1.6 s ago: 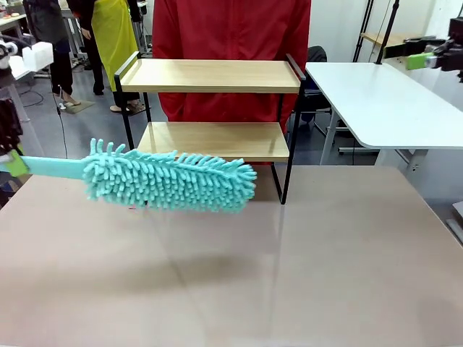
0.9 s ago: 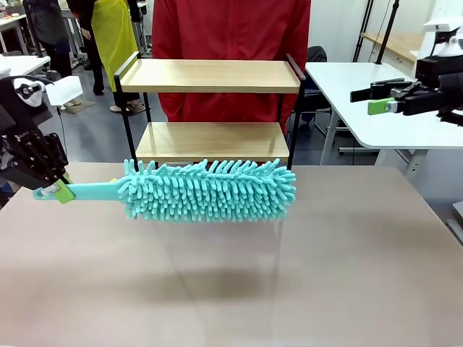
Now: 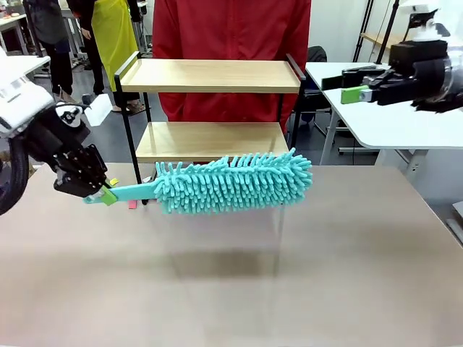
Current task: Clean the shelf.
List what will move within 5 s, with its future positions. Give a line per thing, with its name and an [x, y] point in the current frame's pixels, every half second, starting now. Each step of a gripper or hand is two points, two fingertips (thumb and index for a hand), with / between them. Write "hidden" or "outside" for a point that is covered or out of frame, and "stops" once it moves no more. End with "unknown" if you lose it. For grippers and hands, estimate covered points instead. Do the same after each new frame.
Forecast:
teal microfiber duster: [211, 185] [216, 187] [221, 189] [221, 190] [218, 190] [218, 192] [217, 193] [217, 194] [218, 196] stops
robot's left gripper: [112, 202]/[114, 198] [124, 207]/[126, 203] [124, 207]/[126, 203] [124, 207]/[126, 203] [124, 207]/[126, 203] [124, 207]/[126, 203] [123, 207]/[125, 203] [123, 207]/[125, 203] [118, 213]/[127, 196] [113, 199]/[121, 181] [36, 169]/[52, 140]
robot's right gripper: [323, 87]/[341, 96] [302, 111]/[315, 124] [302, 120]/[316, 133] [285, 143]/[293, 158] [274, 165]/[280, 181] [270, 177]/[276, 193] [266, 184]/[270, 195] [266, 191]/[267, 196] stops

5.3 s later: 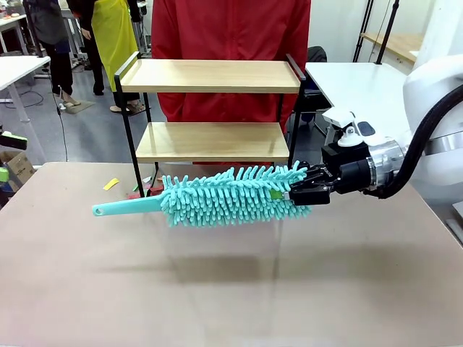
teal microfiber duster: [216, 198] [259, 103] [327, 37] [412, 26] [430, 56] [419, 84] [407, 112] [400, 129] stops
human hand: outside outside outside outside outside outside outside outside [369, 103]/[350, 133] [369, 102]/[352, 127] [370, 100]/[354, 119]
robot's right gripper: [266, 192]/[268, 195] [284, 146]/[286, 149] [376, 36]/[376, 36] [450, 42]/[448, 41] outside/[459, 69] [432, 120]/[427, 119] [419, 134]/[414, 134] [421, 134]/[417, 134] [421, 134]/[416, 134] [420, 134]/[416, 134] [429, 135]/[411, 134]

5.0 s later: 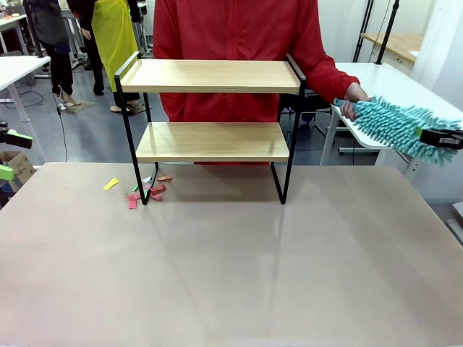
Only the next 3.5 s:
teal microfiber duster: [400, 129] [399, 125] [381, 127] [381, 126] [382, 129] [324, 134] hidden hidden
human hand: [370, 100]/[354, 119] [370, 97]/[353, 116] [350, 99]/[335, 117] [350, 99]/[334, 117] [352, 103]/[339, 118] [314, 115]/[307, 123] outside outside
robot's right gripper: [429, 135]/[411, 134] [445, 128]/[421, 125] outside outside outside stops

